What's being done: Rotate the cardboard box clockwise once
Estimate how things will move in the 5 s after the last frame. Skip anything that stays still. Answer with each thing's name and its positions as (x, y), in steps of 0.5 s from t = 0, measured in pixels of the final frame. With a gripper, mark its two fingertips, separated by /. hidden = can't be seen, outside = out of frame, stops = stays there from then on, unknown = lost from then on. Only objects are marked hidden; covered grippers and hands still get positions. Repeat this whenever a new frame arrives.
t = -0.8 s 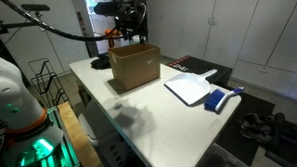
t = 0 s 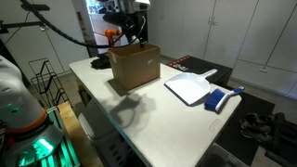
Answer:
gripper: (142, 48)/(130, 43) (140, 54)/(133, 50) (138, 55)/(137, 53) (136, 54)/(136, 54) (135, 54)/(135, 54) (133, 50)/(134, 50) (130, 50)/(130, 50) (127, 53)/(127, 53) (126, 51)/(130, 49) (122, 41)/(130, 34) (122, 36)/(125, 31)

